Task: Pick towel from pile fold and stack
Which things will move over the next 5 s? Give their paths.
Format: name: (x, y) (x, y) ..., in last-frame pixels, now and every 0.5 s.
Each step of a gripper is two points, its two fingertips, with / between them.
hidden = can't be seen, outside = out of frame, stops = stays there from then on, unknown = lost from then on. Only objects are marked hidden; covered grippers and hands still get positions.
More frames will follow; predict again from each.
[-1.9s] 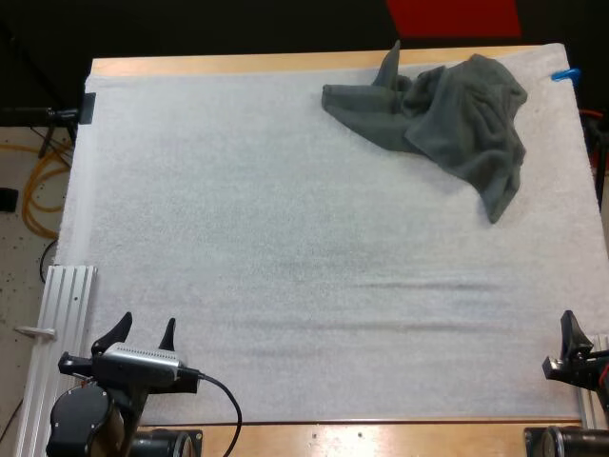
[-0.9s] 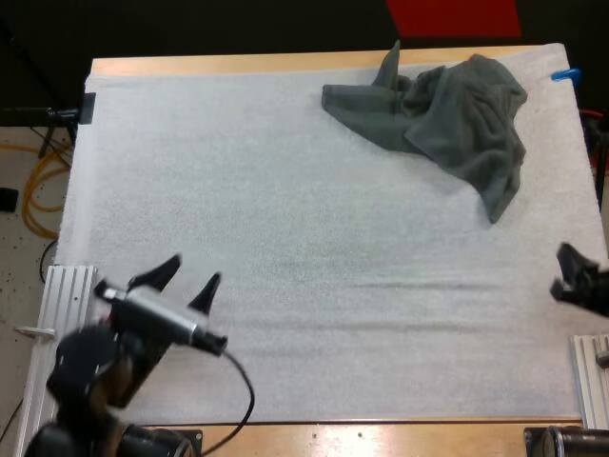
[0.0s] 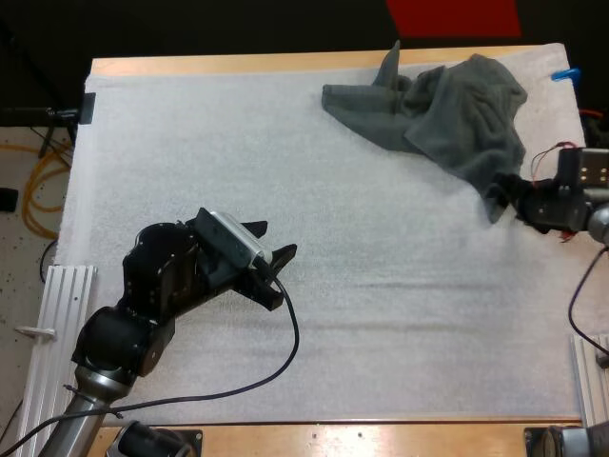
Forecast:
dark gray towel: (468, 135) (468, 135) (492, 116) (563, 195) (421, 238) (359, 262) (348, 271) (348, 271) (348, 271) (356, 262) (412, 208)
robot's left gripper: (269, 227)/(296, 245) (269, 227)/(296, 245) (276, 232)/(302, 251) (259, 252)/(284, 276) (257, 258)/(282, 283) (258, 259)/(283, 283) (258, 259)/(283, 284) (258, 259)/(283, 284) (223, 270)/(256, 282) (224, 275)/(256, 287) (224, 275)/(256, 287)
robot's right gripper: (494, 196)/(527, 205) (472, 192)/(476, 193) (538, 87)/(539, 86) (553, 136)/(555, 135) (337, 232)/(339, 231) (264, 279)/(275, 266) (306, 261)/(341, 232) (412, 235)/(454, 224) (413, 243)/(454, 233) (431, 232)/(432, 232) (509, 110)/(510, 110)

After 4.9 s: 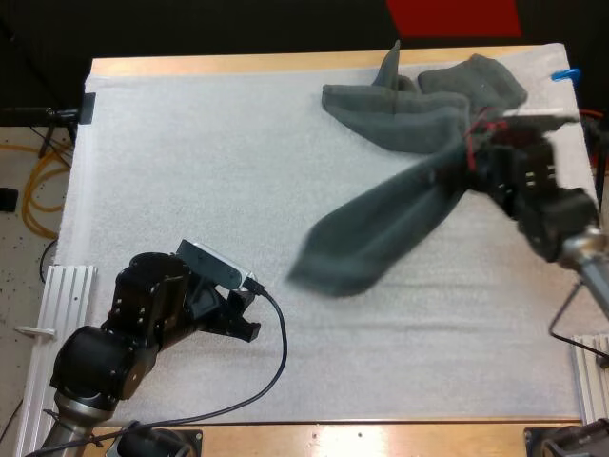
dark gray towel: (387, 226) (511, 136) (433, 249) (375, 279) (371, 281) (371, 281) (371, 281) (372, 281) (379, 286) (387, 292) (387, 292)
robot's left gripper: (224, 275)/(256, 287) (229, 277)/(260, 289) (229, 277)/(260, 290) (229, 277)/(261, 290) (230, 278)/(261, 290) (230, 277)/(261, 291) (230, 277)/(261, 291) (229, 279)/(260, 293) (237, 283)/(267, 297) (282, 332)/(311, 346) (298, 333)/(326, 346)
robot's right gripper: (481, 141)/(482, 141) (508, 105)/(509, 105) (324, 274)/(325, 274) (258, 269)/(266, 260) (301, 285)/(330, 257) (387, 336)/(422, 310) (374, 371)/(408, 361) (376, 359)/(391, 356) (448, 373)/(449, 372) (456, 369)/(456, 368) (456, 368)/(456, 368)

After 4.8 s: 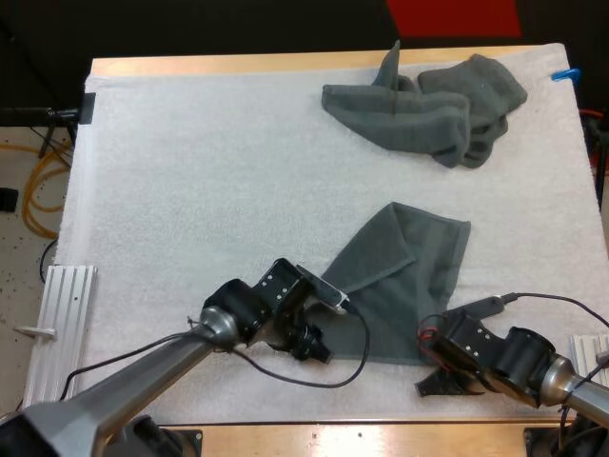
dark gray towel: (387, 292) (387, 292) (398, 283) (420, 264) (439, 247) (473, 221) (512, 238) (373, 289) (354, 302) stops
robot's left gripper: (299, 328)/(327, 340) (304, 337)/(319, 344) (327, 330)/(327, 330) (320, 254)/(320, 254) (317, 265)/(317, 265) (245, 265)/(258, 274) (231, 256)/(270, 281) (230, 256)/(270, 281) (230, 252)/(269, 279) (234, 234)/(275, 260) (235, 234)/(276, 259)
robot's right gripper: (456, 368)/(456, 368) (456, 368)/(456, 368) (459, 343)/(459, 342) (477, 224)/(478, 224) (460, 228)/(461, 228) (549, 160)/(550, 160) (447, 204)/(448, 204) (294, 284)/(294, 283) (285, 317)/(311, 282) (411, 249)/(454, 226) (452, 290)/(492, 273)

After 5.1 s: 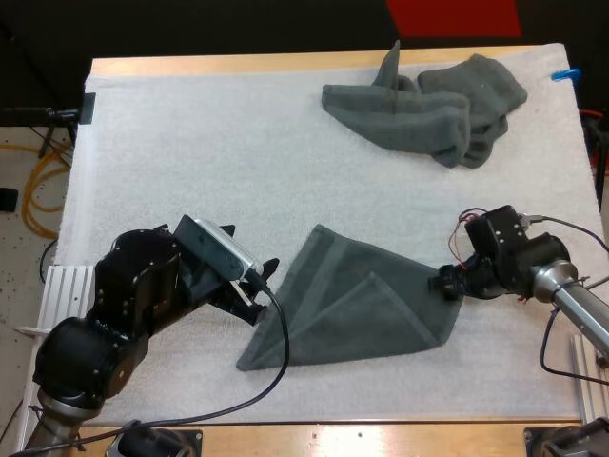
dark gray towel: (350, 305) (350, 305) (352, 305) (357, 306) (357, 306) (357, 306) (360, 291) (377, 227) (384, 231) (376, 303) (372, 348)
robot's left gripper: (235, 234)/(276, 259) (234, 239)/(275, 264) (248, 239)/(286, 264) (302, 223)/(336, 242) (331, 199)/(364, 222) (330, 215)/(357, 235) (341, 234)/(343, 235) (322, 167)/(324, 168) (288, 191)/(290, 192) (286, 279)/(287, 280) (285, 296)/(287, 297)
robot's right gripper: (450, 289)/(490, 273) (453, 290)/(477, 280) (461, 285)/(463, 285) (476, 289)/(477, 288) (476, 289)/(477, 288) (476, 289)/(477, 288) (475, 283)/(476, 282) (495, 168)/(497, 167) (479, 206)/(481, 205) (457, 290)/(459, 289) (467, 290)/(468, 289)

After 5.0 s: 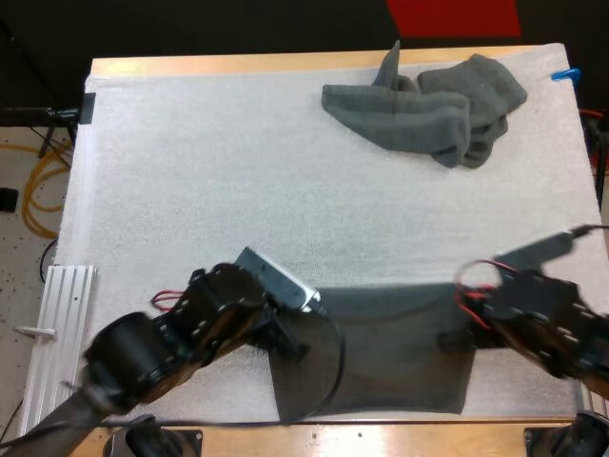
dark gray towel: (372, 348) (364, 310) (361, 289) stops
robot's left gripper: (285, 296)/(287, 297) (299, 225)/(300, 226) (293, 203)/(295, 203) (288, 195)/(295, 197) (270, 154)/(297, 162) (228, 206)/(258, 216) (221, 292)/(248, 298) (230, 318)/(255, 323) (234, 314)/(259, 319) (235, 313)/(260, 319) (256, 346)/(281, 347)
robot's right gripper: (467, 290)/(468, 289) (435, 221)/(437, 220) (432, 200)/(433, 200) (429, 197)/(435, 195) (435, 155)/(473, 142) (484, 213)/(530, 199) (493, 322)/(535, 315) (450, 352)/(482, 351) (431, 352)/(460, 355) (434, 355)/(445, 357) (439, 355)/(440, 355)

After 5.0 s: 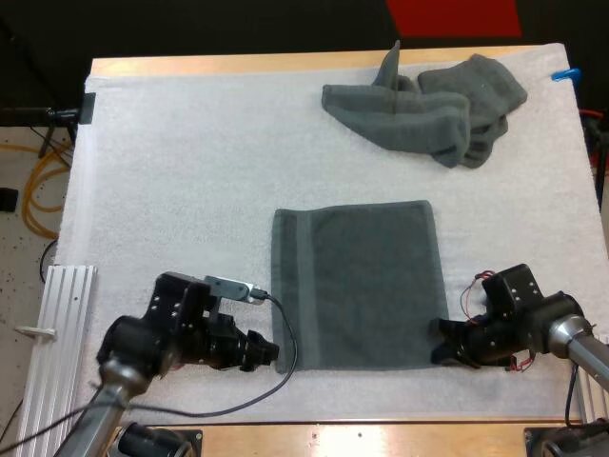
dark gray towel: (359, 288) (359, 288) (359, 288) (358, 286) (357, 270) (355, 254) (355, 244) stops
robot's left gripper: (256, 346)/(281, 347) (273, 358)/(297, 353) (292, 357)/(306, 351) (305, 371)/(305, 371) (297, 315)/(298, 315) (289, 242)/(289, 242) (288, 230)/(288, 229) (281, 227)/(295, 217) (266, 188)/(284, 187) (238, 229)/(265, 233) (229, 230)/(259, 232)
robot's right gripper: (439, 355)/(440, 355) (439, 355)/(440, 355) (439, 355)/(440, 355) (439, 344)/(440, 344) (434, 309)/(435, 310) (426, 250)/(427, 251) (427, 232)/(428, 232) (413, 212)/(436, 219) (407, 176)/(445, 168) (439, 225)/(483, 215) (441, 230)/(477, 228)

